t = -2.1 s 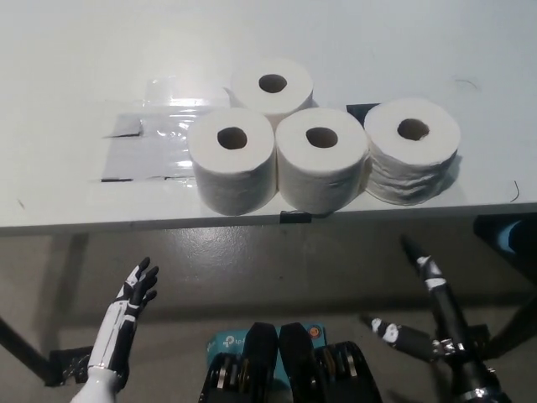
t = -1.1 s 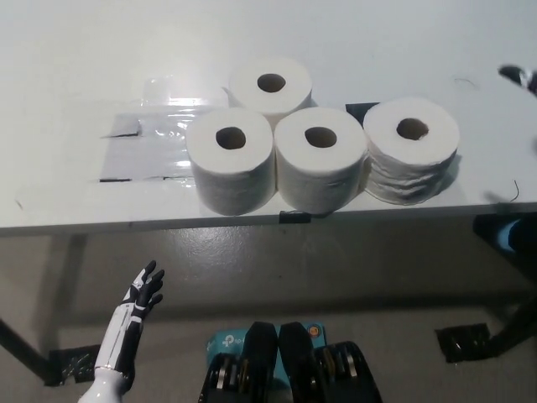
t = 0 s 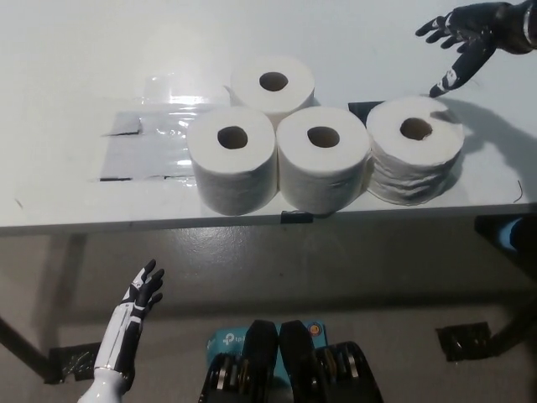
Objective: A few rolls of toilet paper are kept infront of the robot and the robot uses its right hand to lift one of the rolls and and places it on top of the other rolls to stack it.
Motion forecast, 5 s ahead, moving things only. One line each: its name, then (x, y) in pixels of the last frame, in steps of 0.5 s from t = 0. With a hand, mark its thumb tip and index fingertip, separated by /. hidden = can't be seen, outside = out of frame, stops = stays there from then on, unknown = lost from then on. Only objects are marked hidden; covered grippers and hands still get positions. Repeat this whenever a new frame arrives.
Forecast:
wrinkled white toilet paper roll: (414, 151) (414, 151) (414, 151) (414, 151) (414, 151) (414, 151) (414, 152) (417, 156) (421, 163) (444, 155) (467, 143)
left robot hand: (162, 271)/(154, 261) (162, 270)/(154, 261) (162, 269)/(154, 260) (162, 269)/(154, 259) (162, 269)/(154, 260) (163, 272)/(154, 262) (164, 275)/(156, 265) (165, 274)/(157, 265) (164, 274)/(156, 264) (160, 276)/(151, 266) (153, 279)/(145, 269)
right robot hand: (432, 94)/(417, 34) (428, 116)/(409, 55) (423, 128)/(394, 76) (426, 125)/(398, 71) (421, 123)/(395, 67) (421, 127)/(399, 69) (419, 136)/(401, 83) (415, 142)/(391, 107) (424, 142)/(407, 118) (458, 144)/(439, 121) (491, 151)/(475, 128)

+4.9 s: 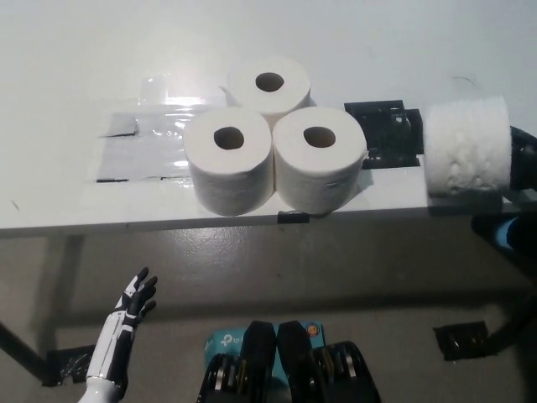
wrinkled white toilet paper roll: (467, 146) (466, 132) (472, 46) (405, 51) (361, 56) (345, 46) (330, 53) (322, 68) (321, 77) (310, 82) (306, 87)
left robot hand: (155, 279)/(147, 269) (146, 278)/(138, 269) (146, 277)/(137, 268) (147, 276)/(137, 268) (150, 276)/(140, 266) (152, 275)/(143, 266) (155, 275)/(147, 266) (157, 272)/(149, 263) (159, 272)/(150, 263) (161, 263)/(153, 254) (166, 264)/(159, 254)
right robot hand: (491, 152)/(472, 128) (492, 149)/(485, 126) (498, 69)/(489, 50) (440, 63)/(424, 45) (396, 58)/(378, 40) (378, 44)/(358, 27) (356, 40)/(335, 17) (343, 48)/(324, 17) (334, 51)/(317, 19) (316, 57)/(299, 16) (307, 67)/(286, 20)

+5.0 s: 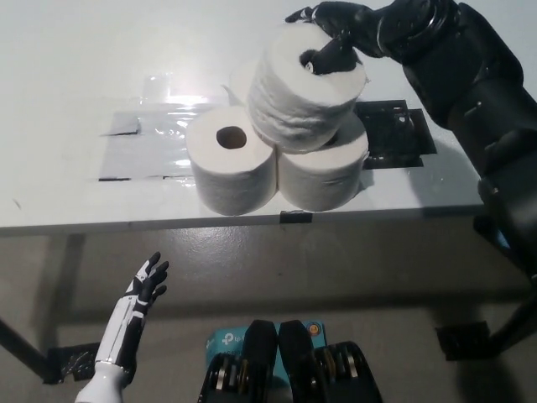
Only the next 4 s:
left robot hand: (166, 264)/(159, 254) (172, 264)/(164, 255) (176, 258)/(169, 248) (183, 232)/(175, 222) (181, 233)/(174, 223) (172, 246)/(164, 237) (165, 267)/(157, 257) (162, 273)/(154, 264) (156, 287)/(148, 278)
right robot hand: (307, 67)/(286, 20) (275, 34)/(264, 0) outside outside (460, 89)/(491, 0) (462, 211)/(518, 100) (406, 277)/(460, 184) (371, 324)/(409, 240) (358, 349)/(391, 266)

